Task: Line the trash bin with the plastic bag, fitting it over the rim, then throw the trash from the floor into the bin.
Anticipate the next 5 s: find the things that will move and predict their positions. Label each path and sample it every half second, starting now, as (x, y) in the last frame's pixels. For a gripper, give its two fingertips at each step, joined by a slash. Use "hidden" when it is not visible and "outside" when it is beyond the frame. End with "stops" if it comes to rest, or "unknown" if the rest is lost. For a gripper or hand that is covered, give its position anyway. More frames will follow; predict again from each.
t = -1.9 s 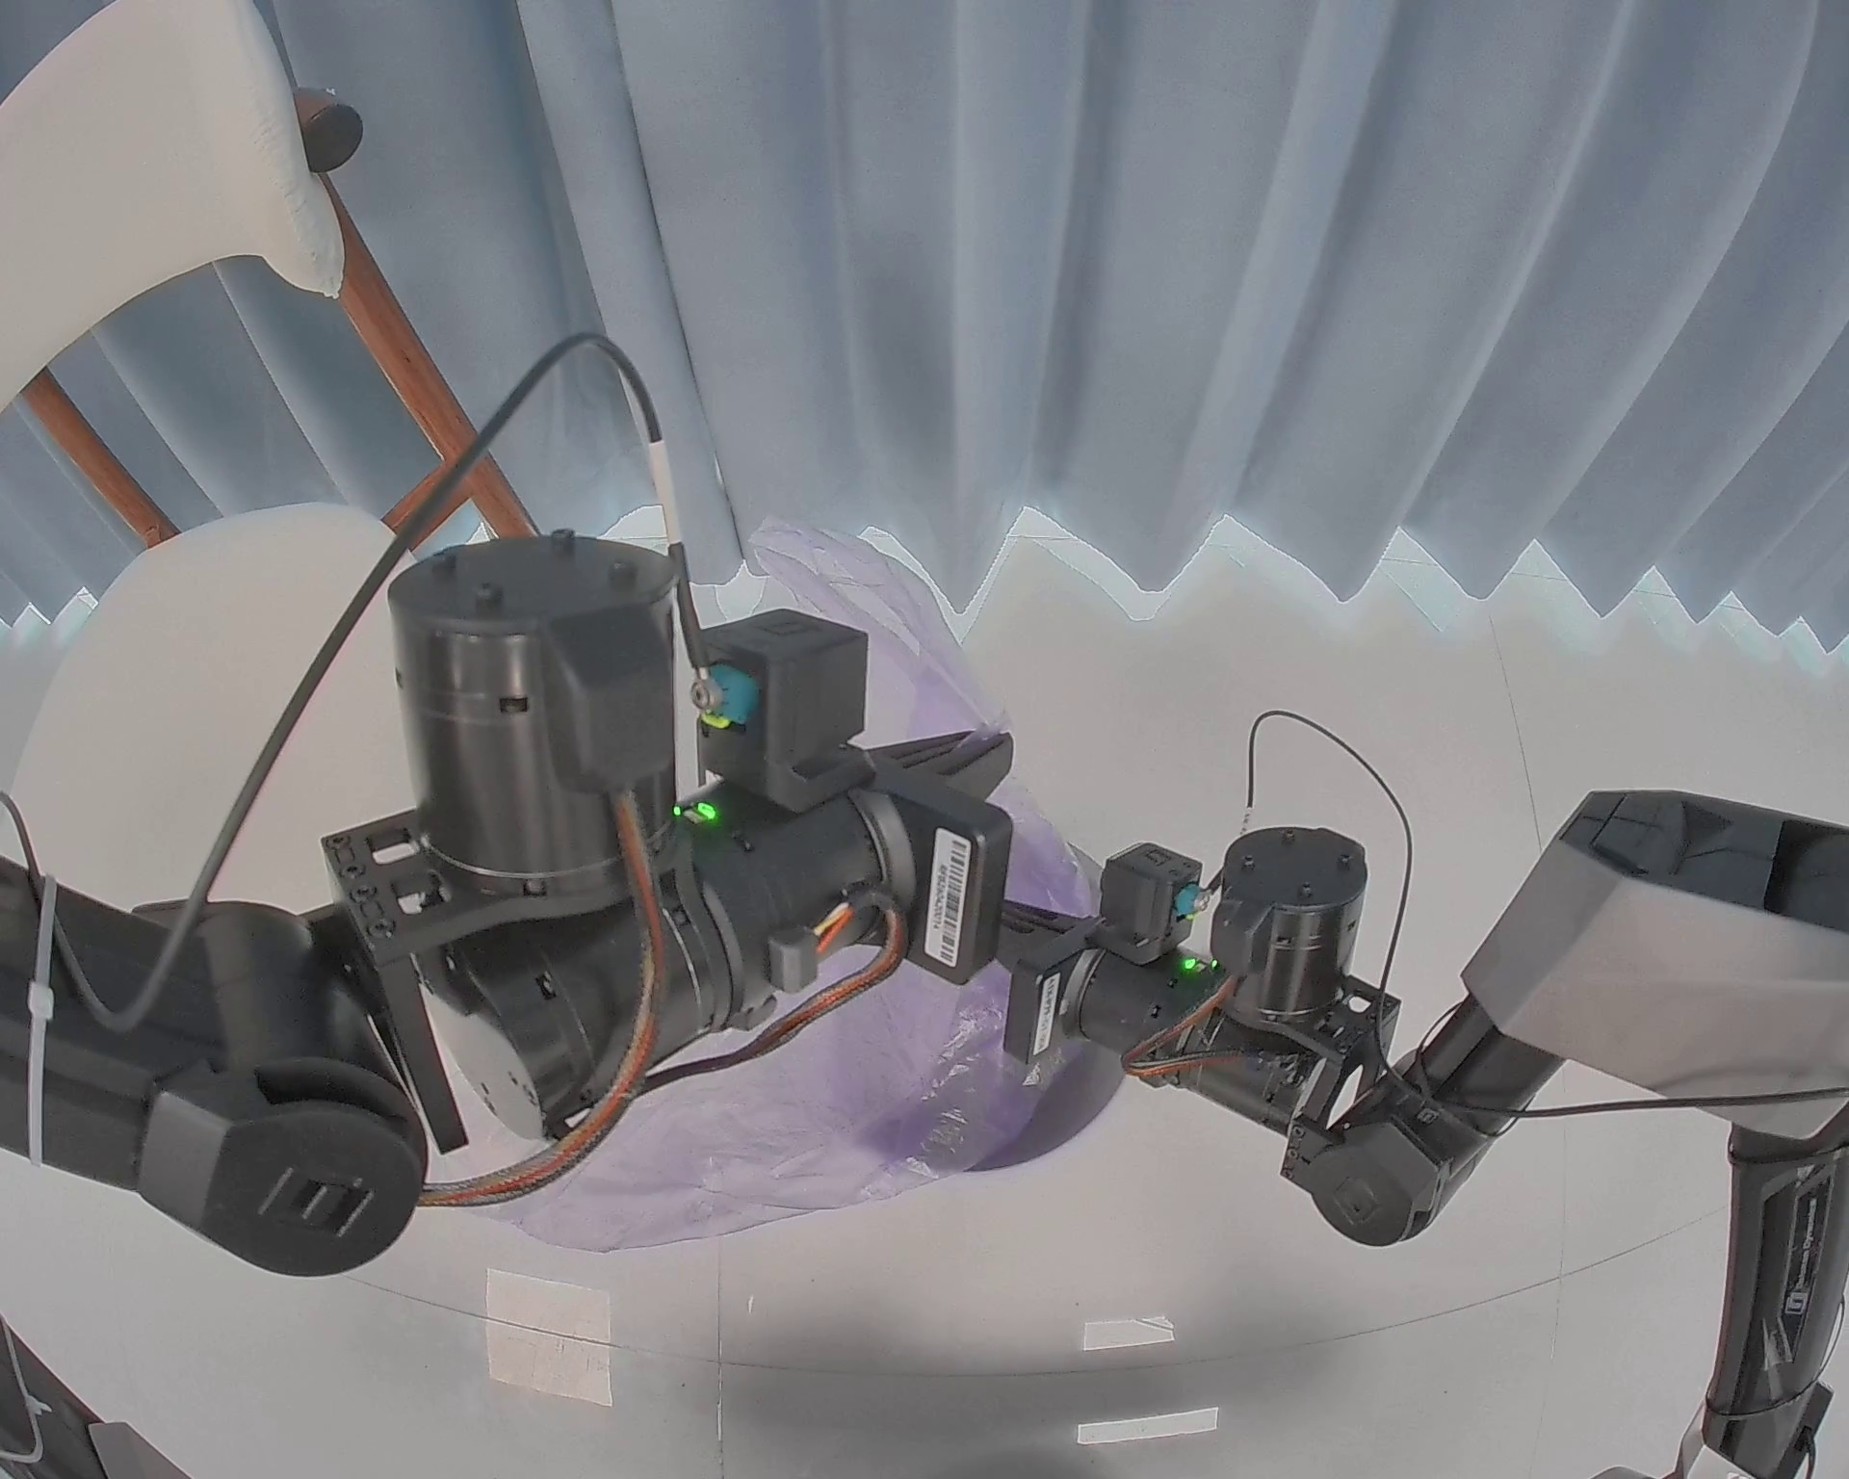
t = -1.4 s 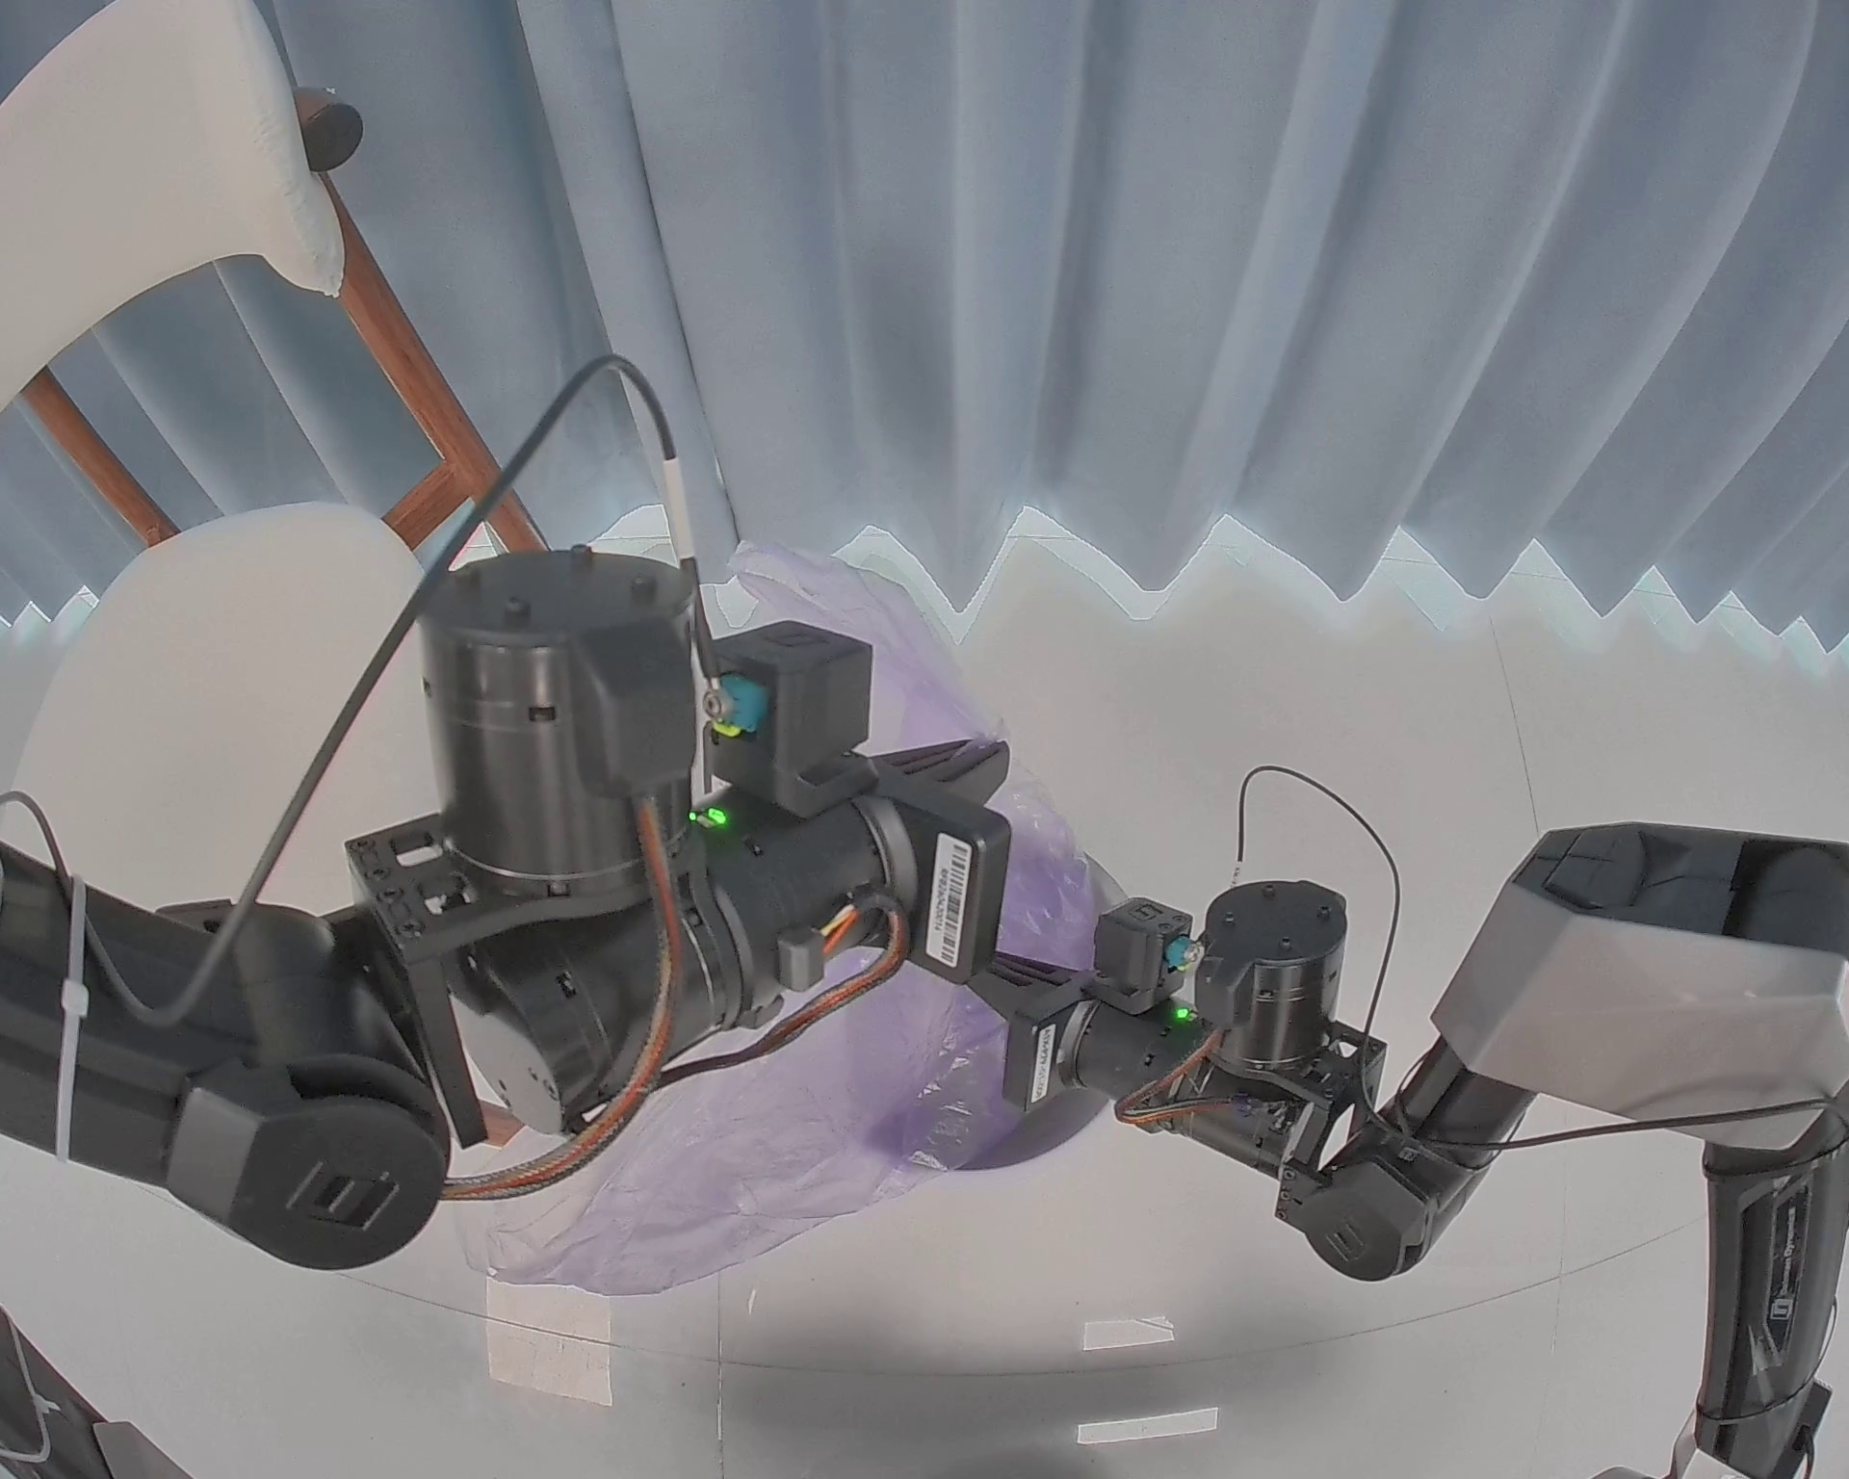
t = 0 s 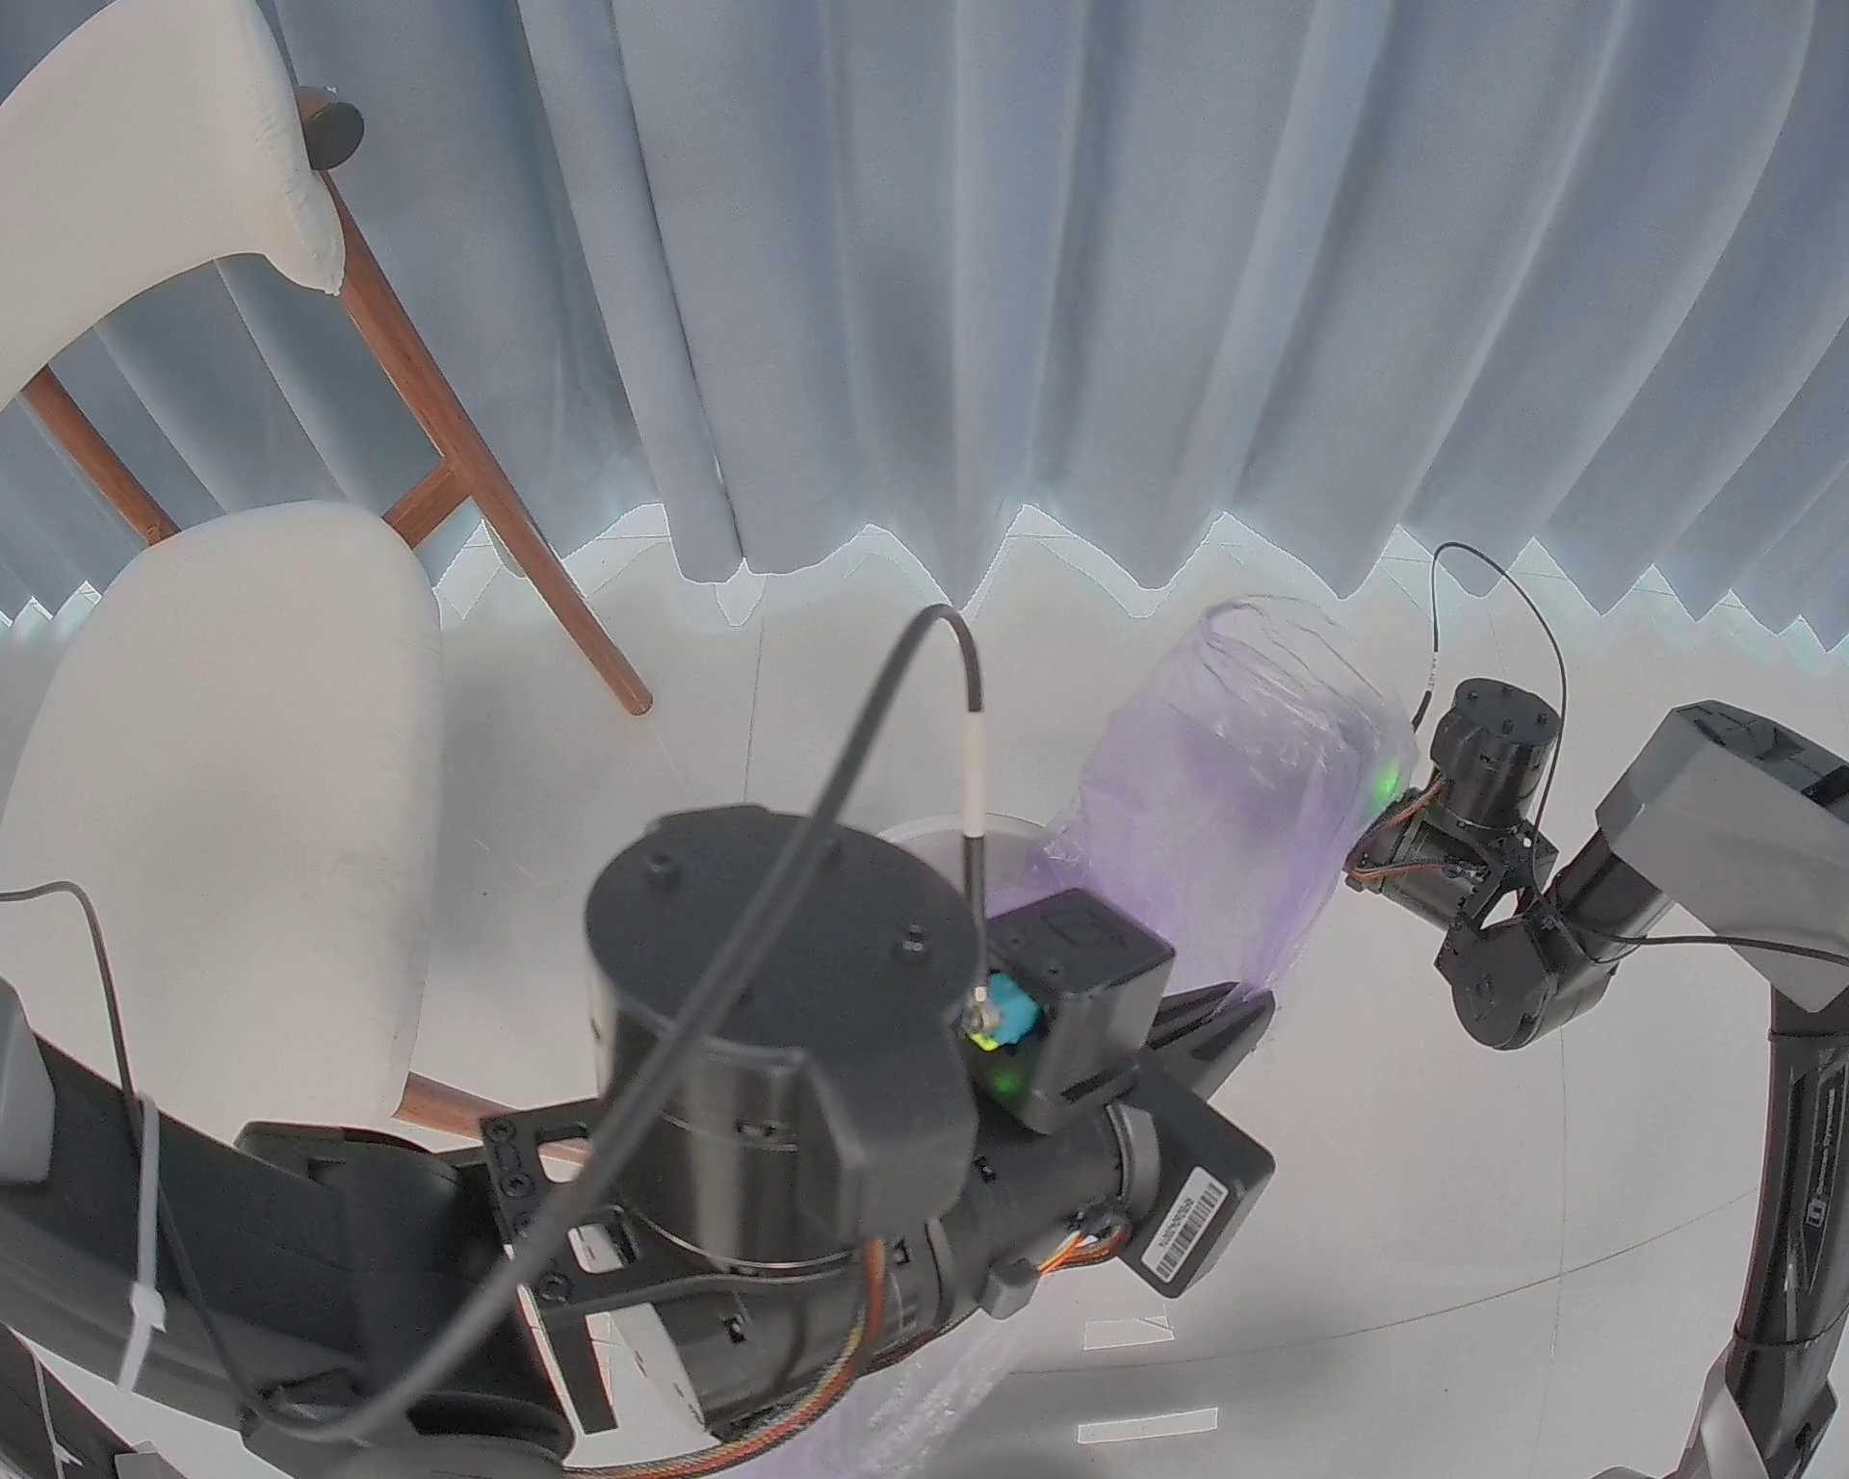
purple plastic bag: (1089, 1020) (1054, 1034) (951, 1054) (927, 1048) (917, 1008) (890, 973) (880, 995) (888, 998) (897, 997) (892, 1013) (887, 1028)
robot's left gripper: (1247, 999)/(1260, 1008) (1185, 976)/(1198, 984) (1074, 886)/(1087, 893) (1084, 841)/(1097, 847) (1036, 755)/(1048, 759) (1010, 670)/(1022, 674) (1024, 681)/(1036, 684) (1025, 689)/(1037, 693) (1010, 733)/(1021, 737) (996, 777)/(1007, 781) (982, 885)/(993, 891)
robot's right gripper: (1185, 736)/(1190, 731) (1040, 845)/(1045, 838) (955, 984)/(960, 976) (1034, 845)/(1040, 840) (1151, 988)/(1157, 983) (999, 1246)/(1004, 1239) (868, 1271)/(874, 1265) (814, 1191)/(821, 1186) (925, 1026)/(933, 1023) (925, 1097)/(932, 1093) (1051, 1280)/(1058, 1275)

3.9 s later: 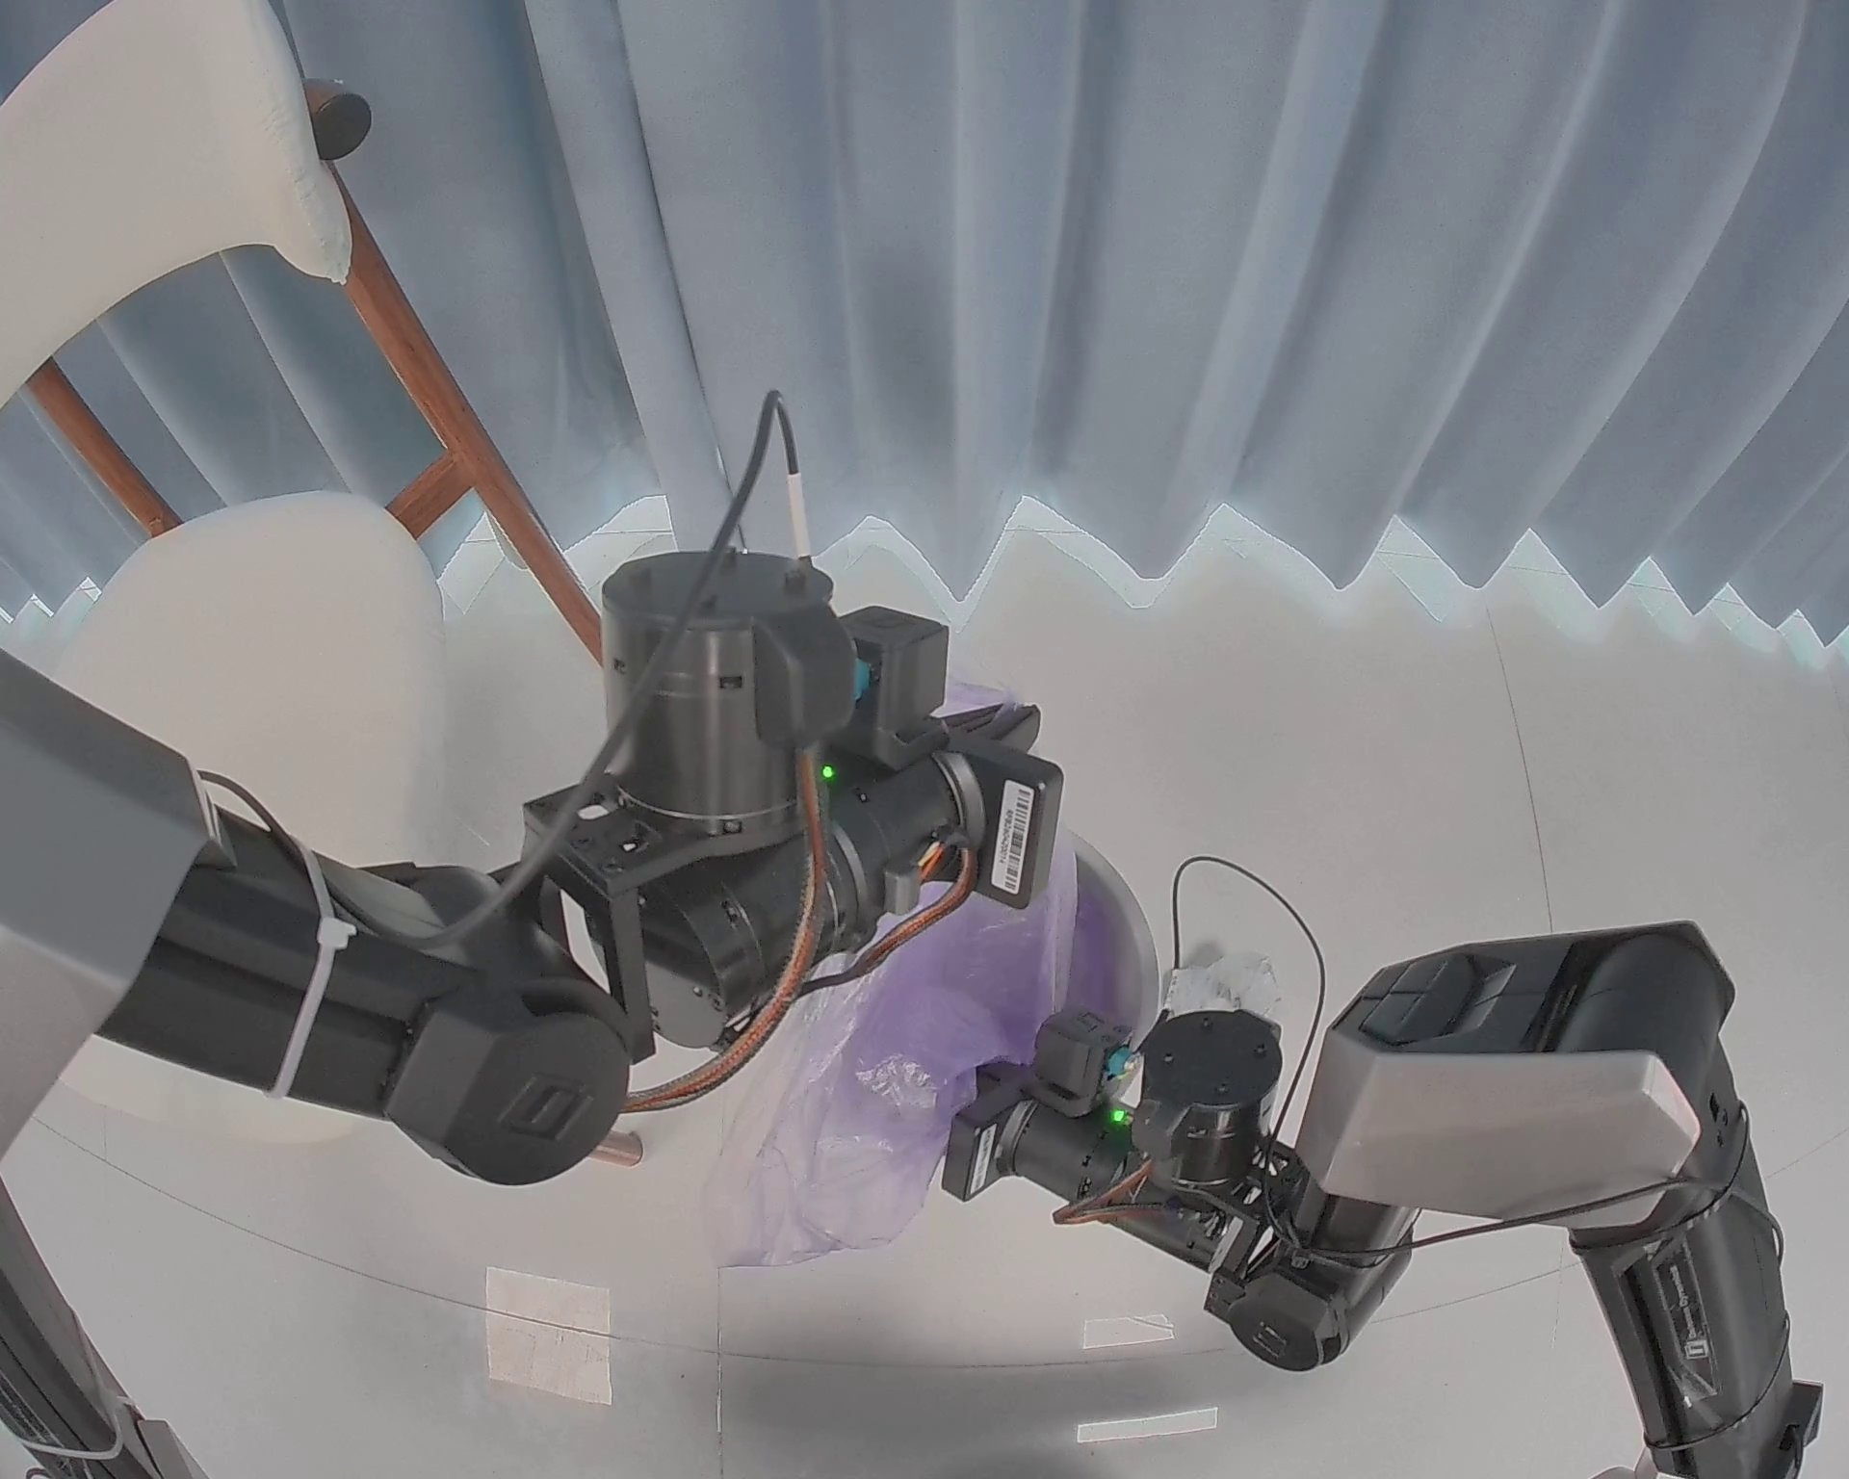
purple plastic bag: (898, 994) (893, 1009) (888, 1025) (908, 1031) (931, 1020) (945, 1031) (956, 1063) (942, 997) (907, 1011) stops
robot's left gripper: (1015, 717)/(1027, 721) (1000, 766)/(1011, 770) (981, 863)/(992, 869) (1006, 977)/(1015, 984) (1029, 1084)/(1034, 1096) (1021, 1156)/(1026, 1168) (1046, 1250)/(1049, 1262) (1012, 1060)/(1019, 1070) (1052, 959)/(1063, 965) (1072, 889)/(1084, 892) (1080, 873)/(1093, 875)
robot's right gripper: (905, 1055)/(912, 1051) (921, 1053)/(928, 1049) (1007, 1245)/(1014, 1240) (1257, 1147)/(1263, 1143) (1279, 1007)/(1285, 1008) (1145, 921)/(1152, 923) (1104, 974)/(1125, 976) (1135, 1116)/(1260, 1100) (1120, 1169)/(1248, 1128) (1001, 1177)/(1135, 1152) (920, 1153)/(1047, 1167)

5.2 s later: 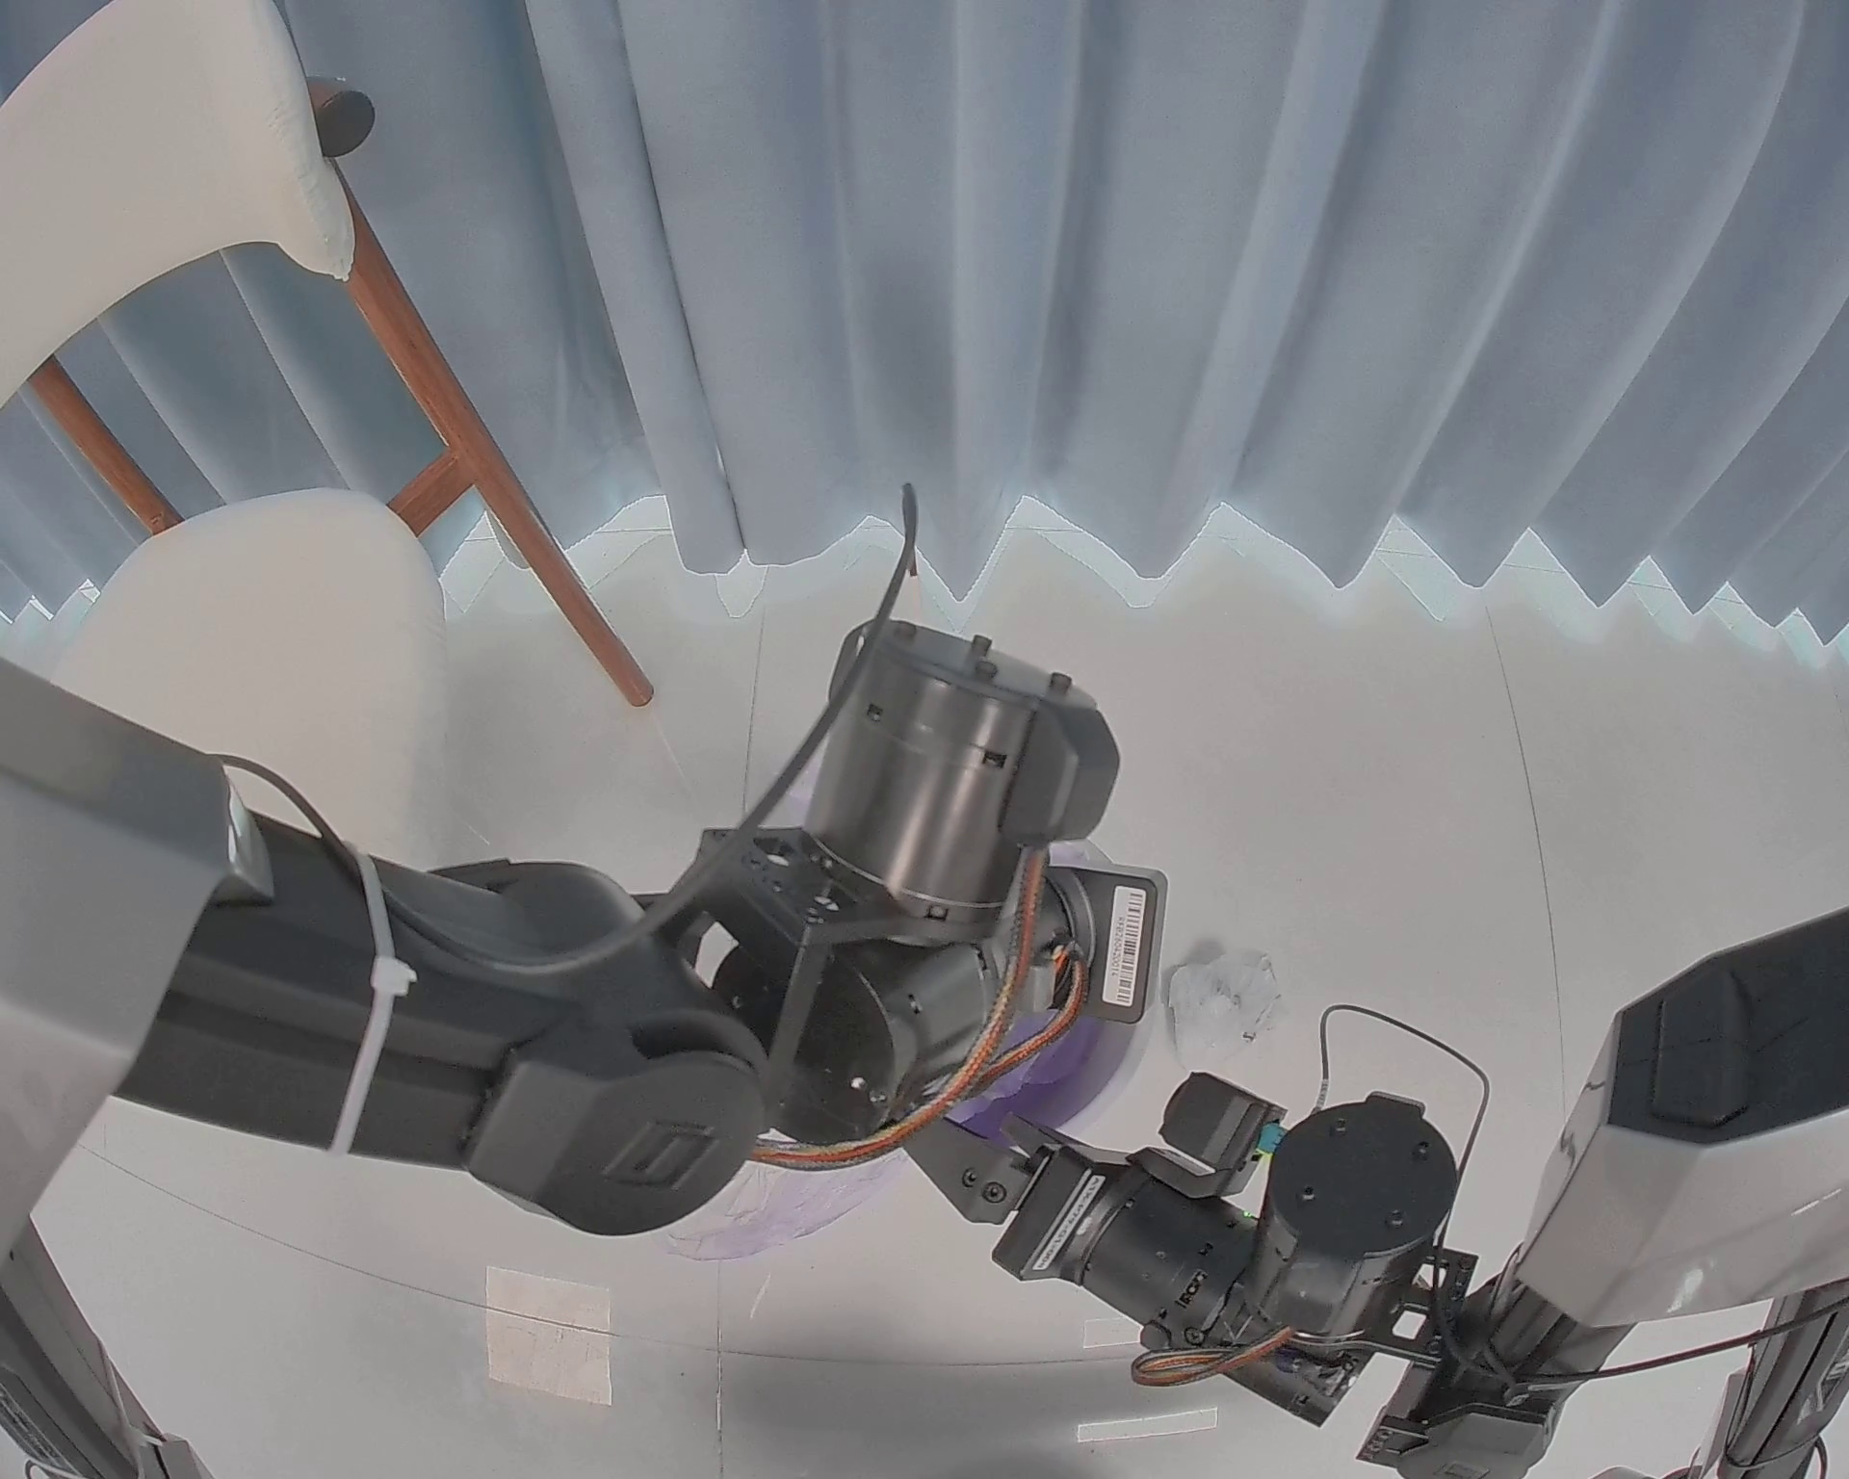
purple plastic bag: (901, 1026) (907, 1026) (913, 1026) (968, 1005) (1006, 983) (1040, 982) (1050, 1053) stops
robot's left gripper: (1080, 875)/(1092, 877) (1079, 872)/(1091, 874) (1082, 876)/(1094, 877) (1046, 836)/(1058, 837) (912, 788)/(1104, 799) (825, 888)/(1013, 921) (847, 947)/(1033, 992) (851, 1049)/(1032, 1111) (826, 1127)/(1007, 1166) (781, 1084)/(954, 1112) (702, 1020)/(860, 1062)
robot's right gripper: (893, 1108)/(1016, 1132) (855, 1082)/(979, 1112) (930, 1098)/(938, 1099) (1088, 1021)/(1095, 1023) (1143, 977)/(1150, 979) (1191, 960)/(1198, 962) (1183, 1106)/(1189, 1105) (1178, 1124)/(1184, 1124) (1179, 1127)/(1185, 1126) (1193, 1100)/(1200, 1099) (1202, 1125)/(1208, 1124)

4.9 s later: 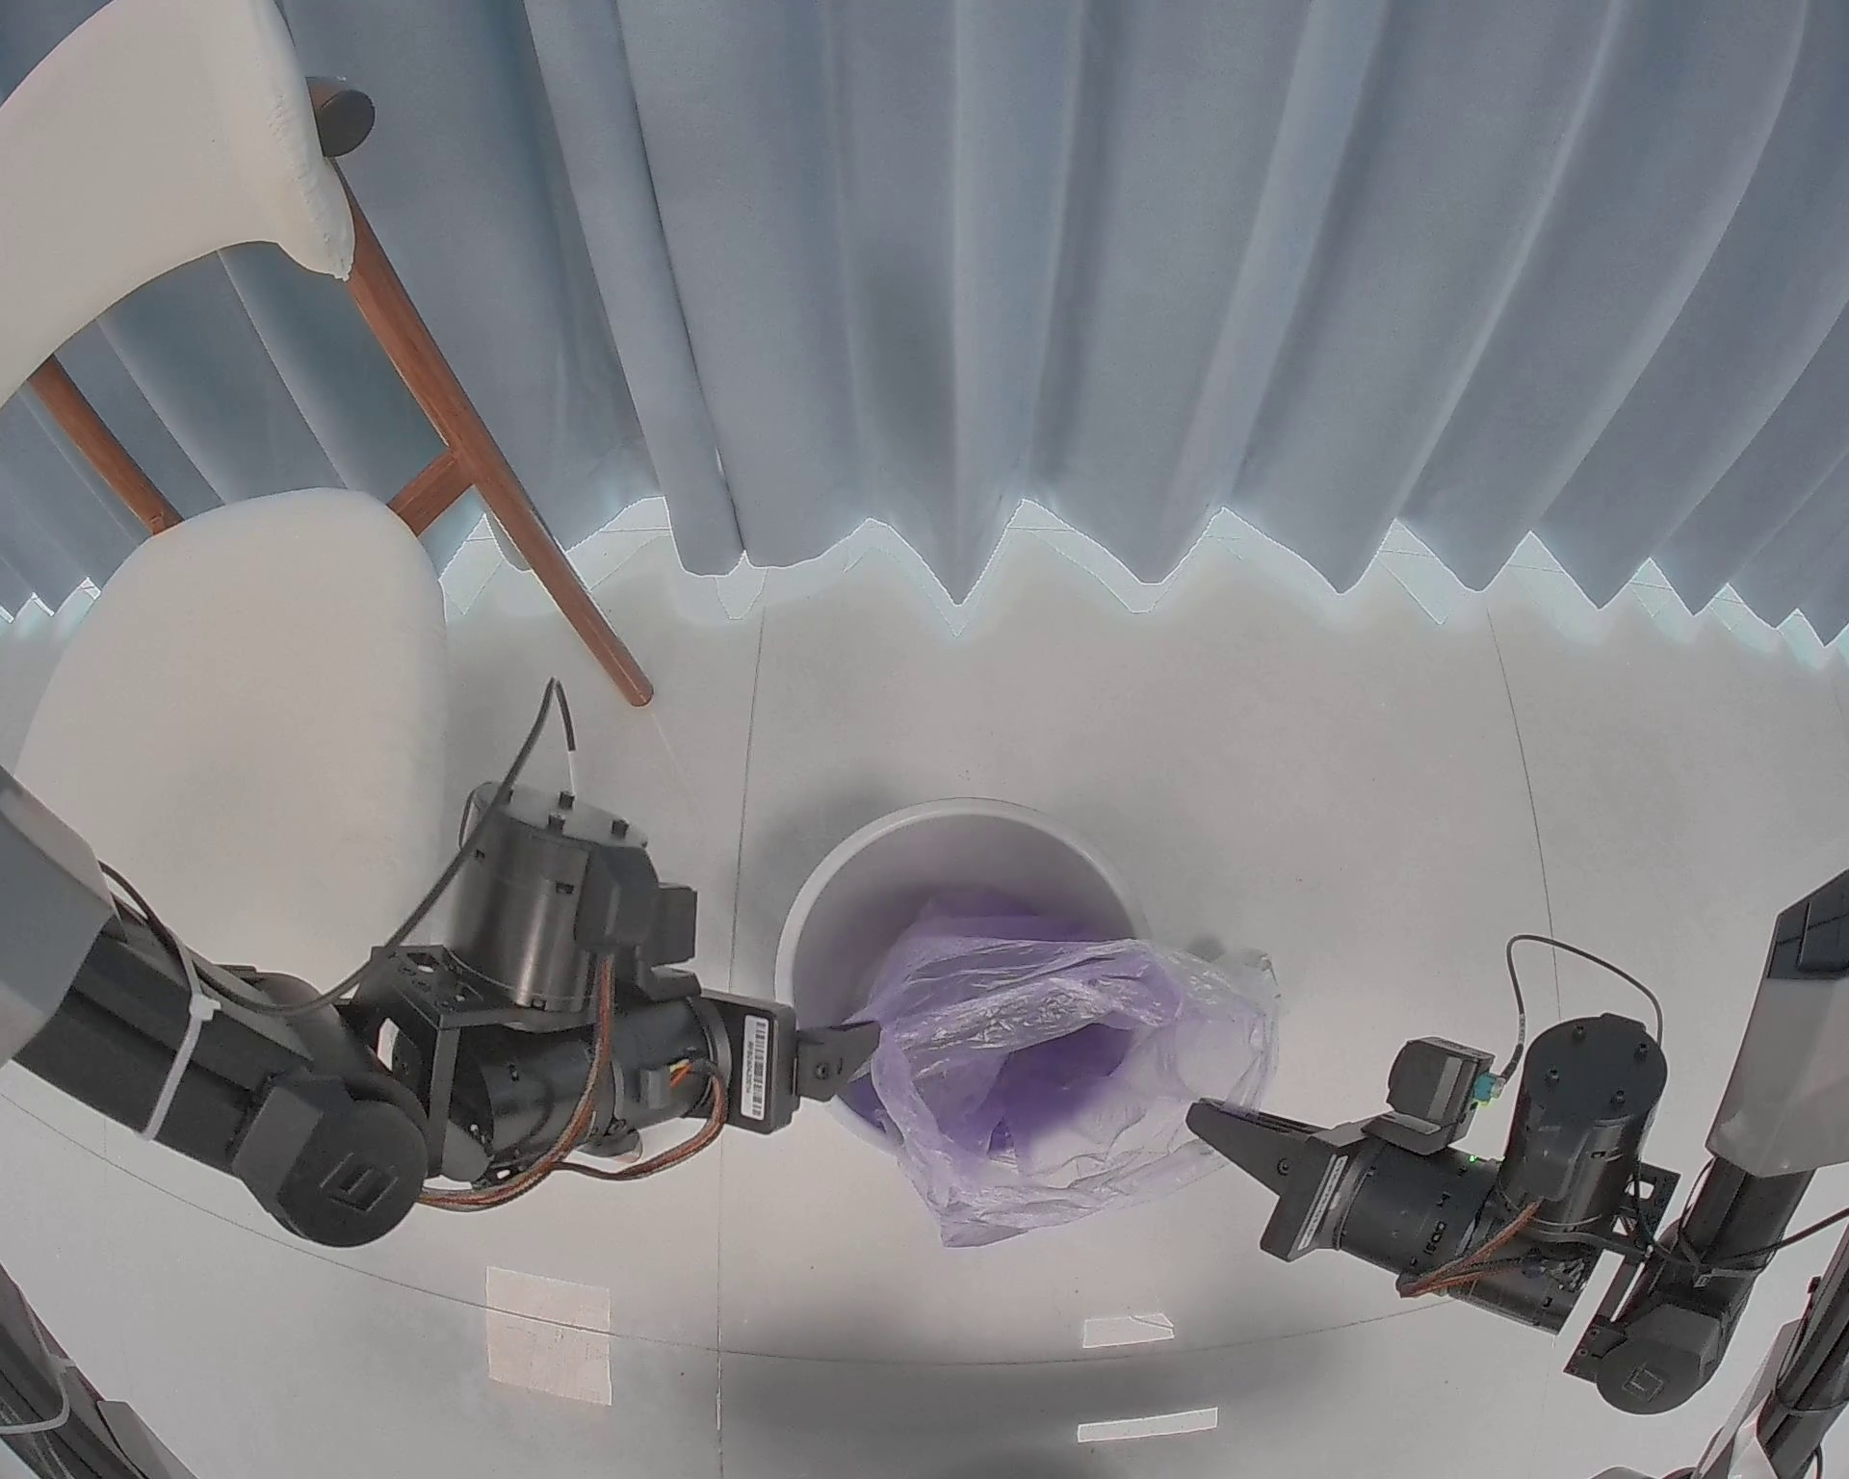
purple plastic bag: (1049, 1066) (1047, 1066) (1048, 1067) (1045, 1068) (1033, 1036) (1031, 962) (1052, 931) (1079, 915) (1092, 913) (1085, 899) (1077, 905)
robot's left gripper: (706, 1000)/(868, 1032) (693, 1017)/(845, 1061) (708, 1031)/(859, 1075) (741, 995)/(888, 1032) (792, 938)/(799, 940) (813, 760)/(820, 760) (851, 679)/(858, 679) (865, 676)/(872, 676) (870, 650)/(877, 650) (767, 616)/(890, 615) (782, 576)/(935, 570)
robot's right gripper: (1201, 1123)/(1207, 1122) (1201, 1125)/(1208, 1124) (1201, 1127)/(1207, 1126) (1200, 1153)/(1207, 1152) (1195, 1105)/(1202, 1104) (1239, 965)/(1245, 965) (1316, 866)/(1321, 868) (1345, 871)/(1351, 871) (1334, 906)/(1415, 928) (1369, 940)/(1445, 964) (1342, 955)/(1414, 987)

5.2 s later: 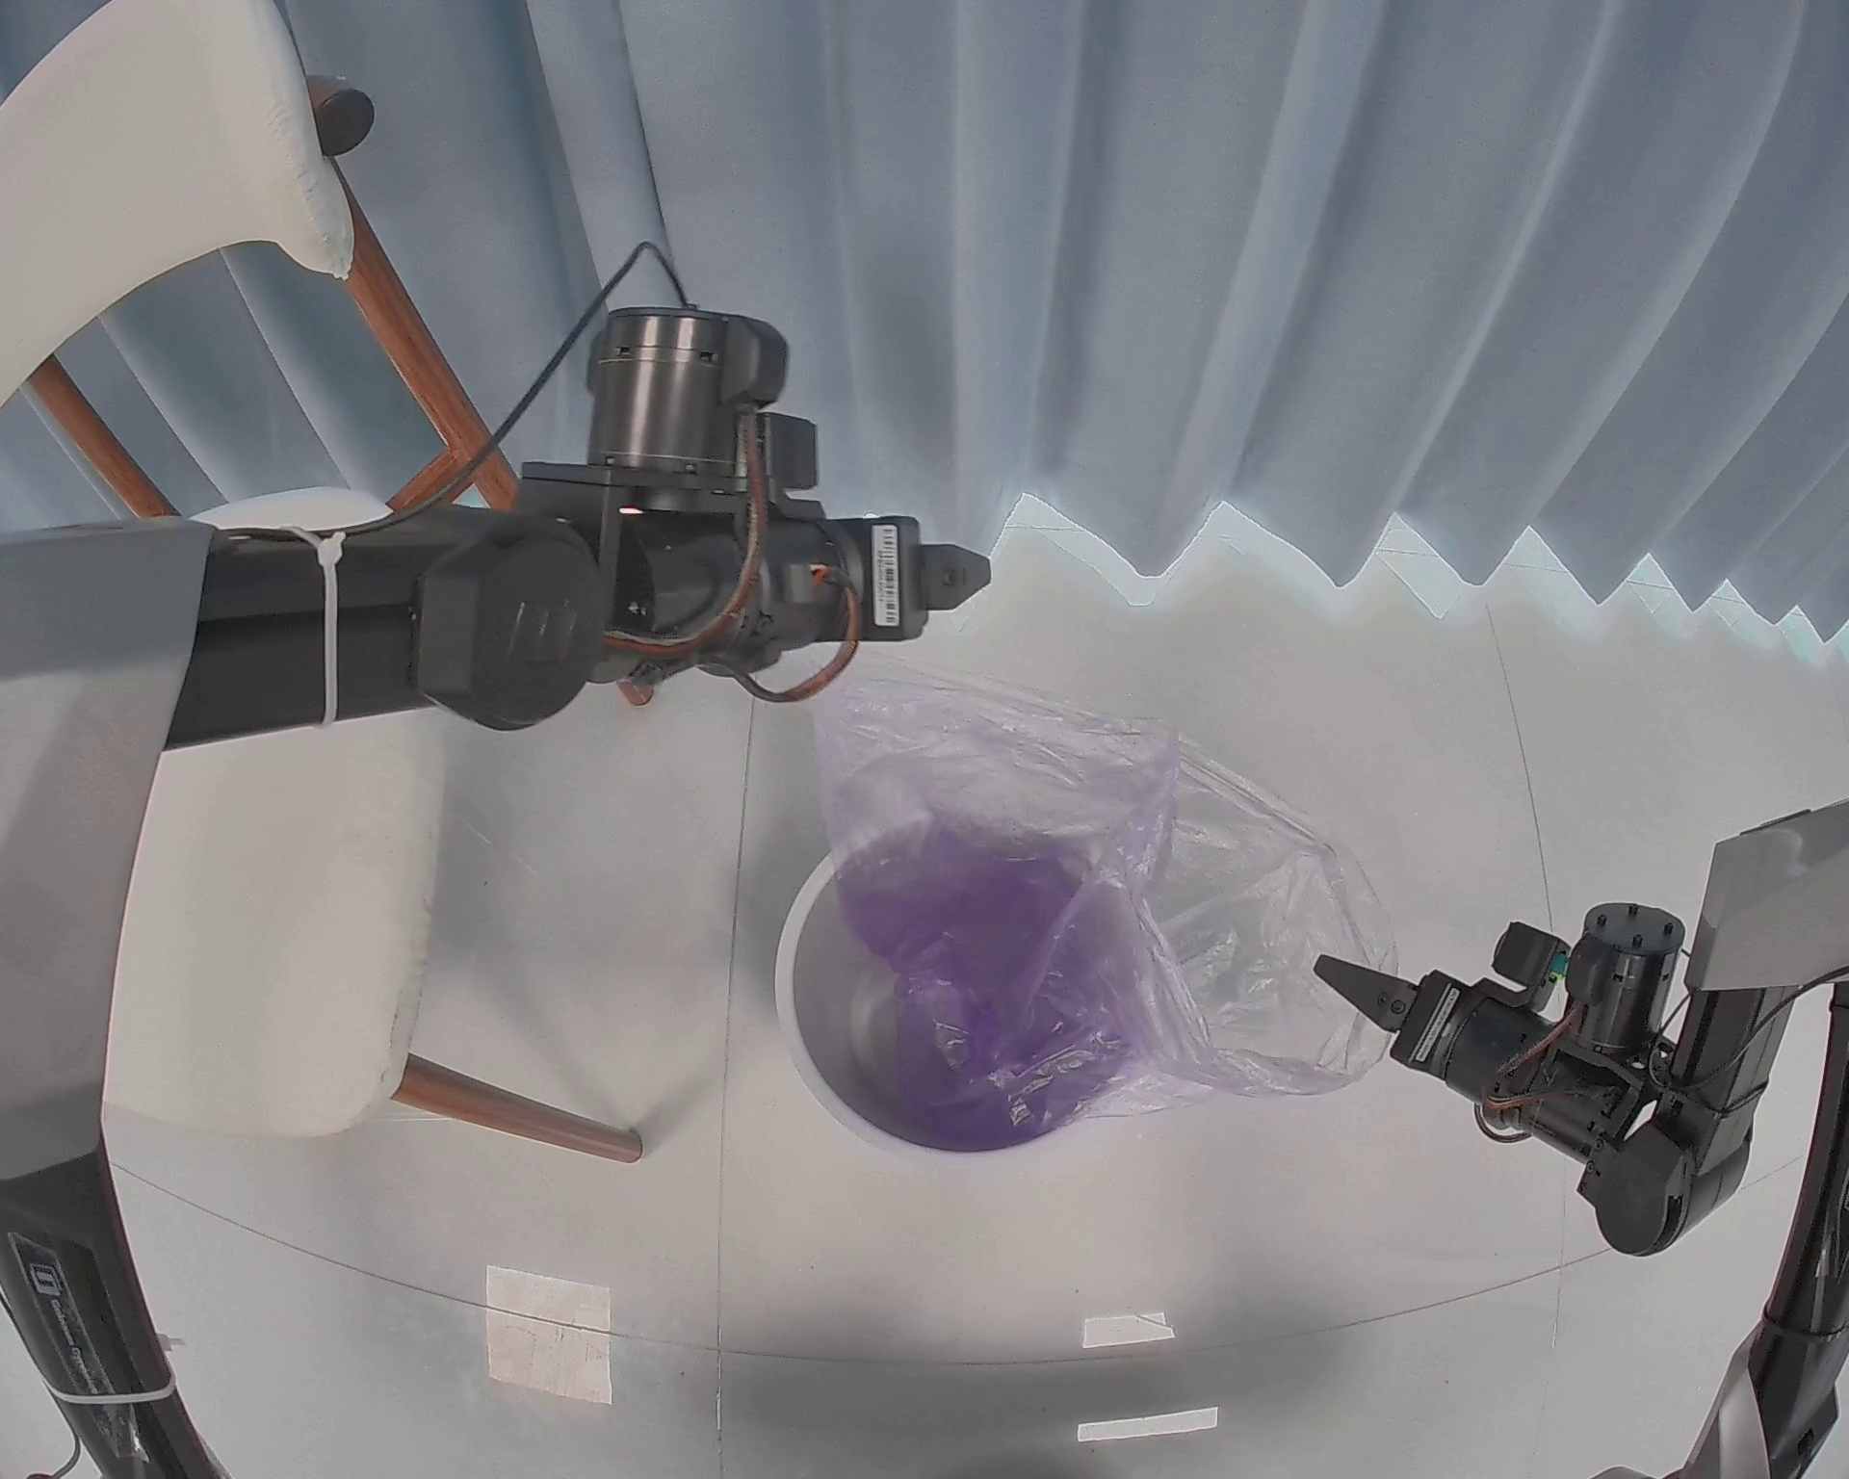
purple plastic bag: (1075, 916) (1069, 927) (1060, 939) (1051, 951) (1049, 959) (1044, 983) (1047, 1008) (1054, 1020) stops
robot's left gripper: (823, 580)/(984, 577) (1029, 779)/(1205, 806) (1033, 879)/(1196, 916) (1019, 1054)/(1026, 1056) (974, 1111)/(981, 1114) (908, 1128)/(916, 1132) (886, 1087)/(958, 1125) (843, 1059)/(997, 1137) (837, 1061)/(1000, 1147) (676, 1146)/(845, 1261) (646, 1227)/(839, 1330)
robot's right gripper: (1325, 973)/(1389, 999) (1334, 1004)/(1339, 1005) (1321, 1007)/(1326, 1008) (1319, 1008)/(1324, 1009) (1322, 1007)/(1327, 1008) (1321, 1008)/(1326, 1010) (1328, 1012)/(1333, 1013) (1329, 1009)/(1334, 1010) (1315, 1064)/(1320, 1065) (1330, 1080)/(1335, 1081) (1349, 1133)/(1355, 1133)

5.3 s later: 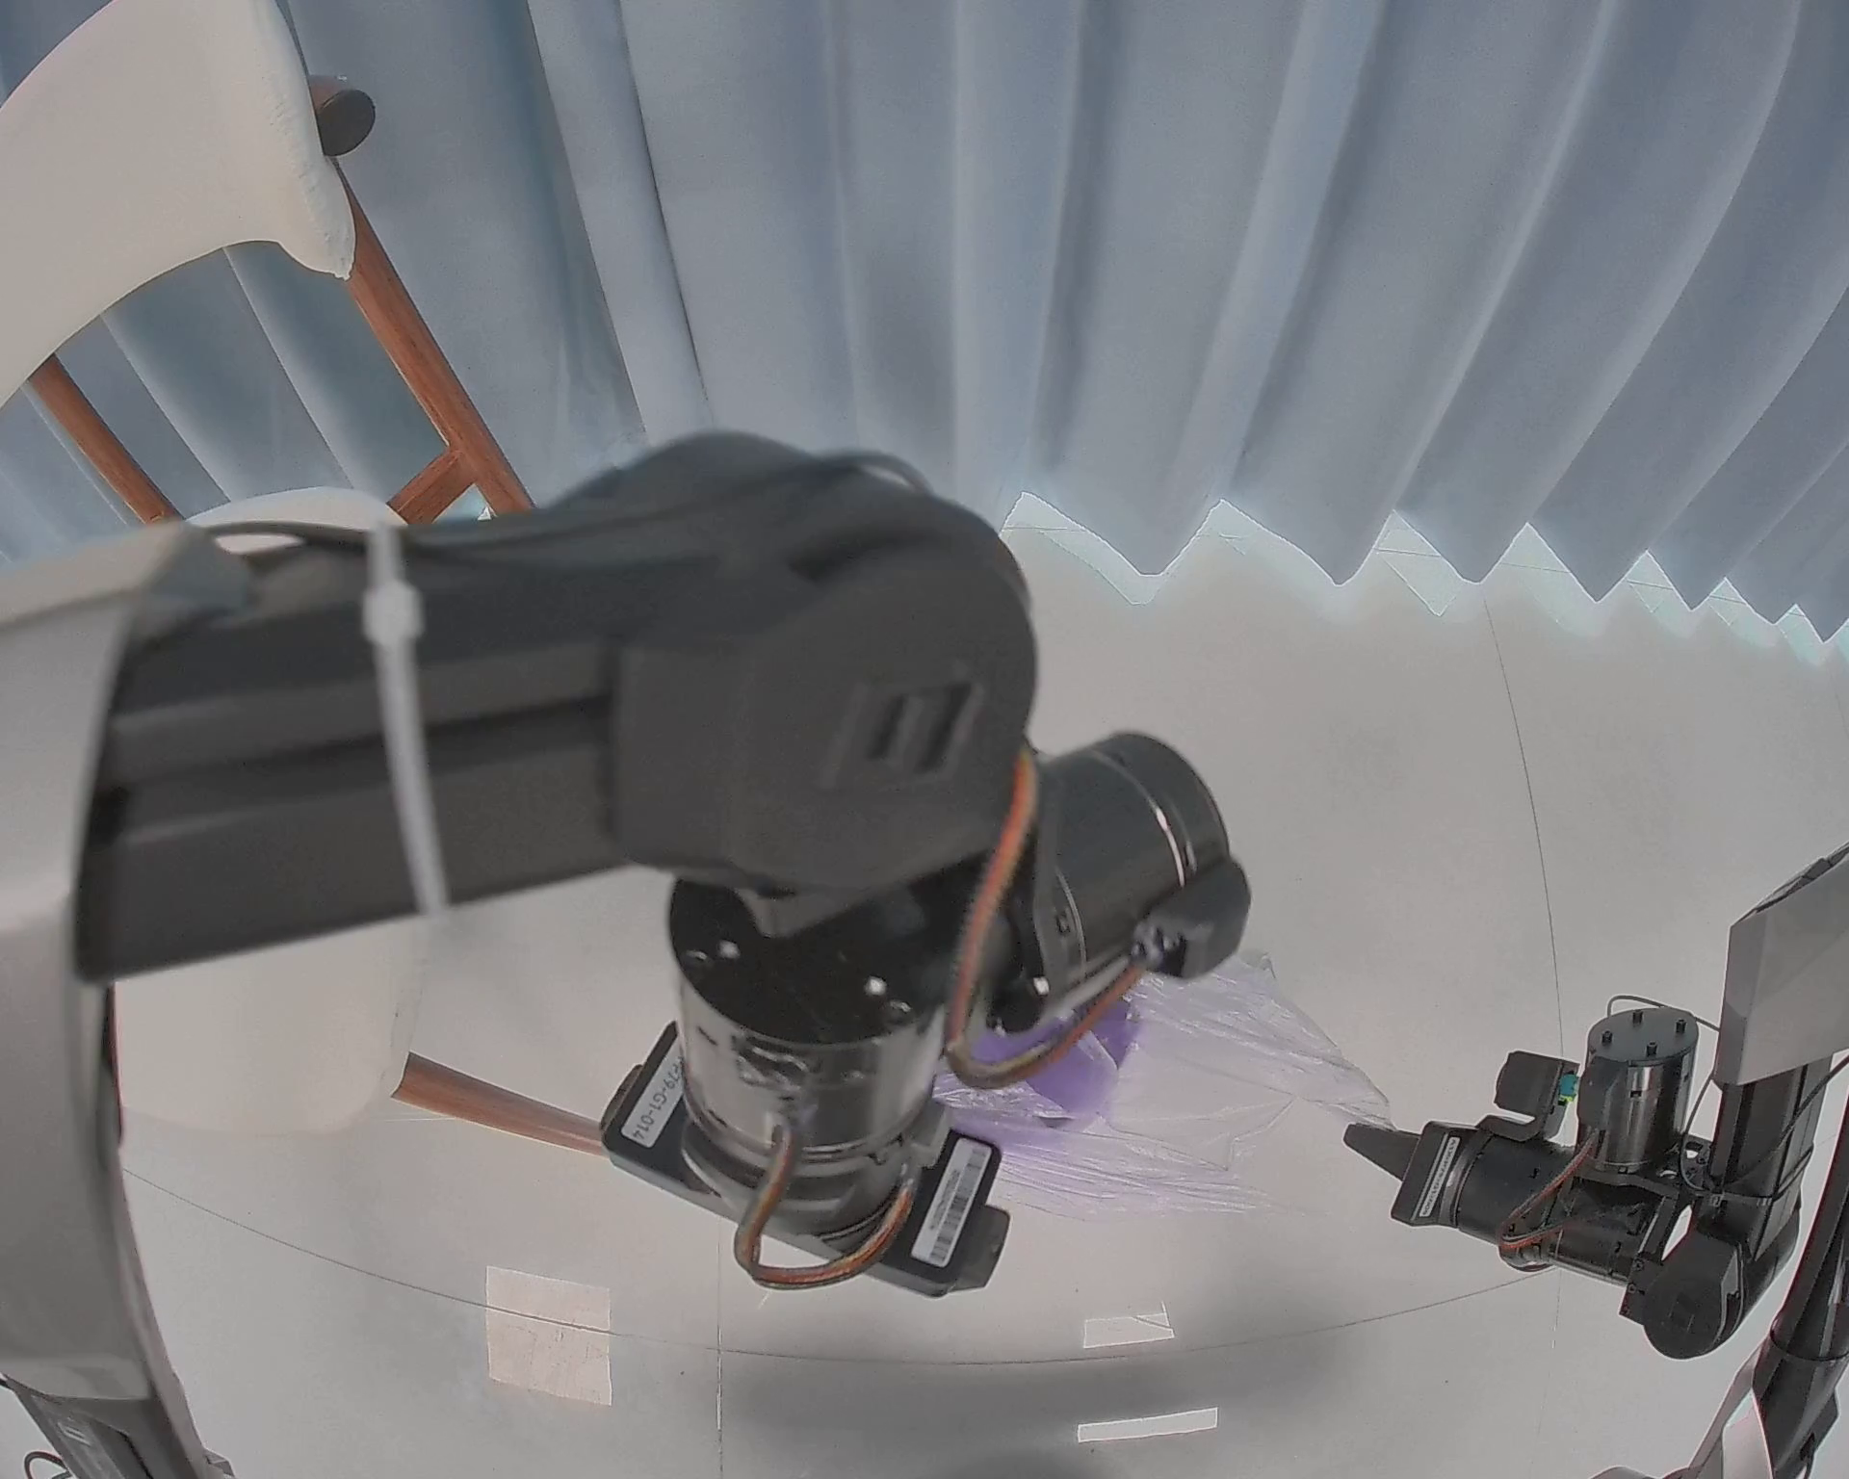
purple plastic bag: (1060, 1031) (1060, 1031) (1060, 1031) (1060, 1031) (1060, 1031) (1066, 1037) (1057, 1037) (1033, 1027) (1009, 1017) stops
robot's left gripper: (681, 1191)/(914, 1288) (931, 1009)/(1157, 1046) (904, 918)/(1077, 1016) (936, 955)/(1095, 1047) (961, 964)/(1112, 1047) (1049, 1010)/(1083, 1026) (1034, 1011)/(1041, 1014) (797, 971)/(804, 974) (712, 1015)/(719, 1019) (702, 1025)/(709, 1028) (697, 1023)/(705, 1026)
robot's right gripper: (1355, 1143)/(1360, 1143) (1353, 1142)/(1358, 1143) (1326, 1149)/(1331, 1149) (1327, 1145)/(1333, 1145) (1327, 1143)/(1333, 1143) (1332, 1148)/(1337, 1148) (1333, 1144)/(1339, 1144) (1325, 1061)/(1330, 1061) (1315, 977)/(1320, 978) (1310, 1111)/(1389, 1099) (1273, 1071)/(1378, 992)

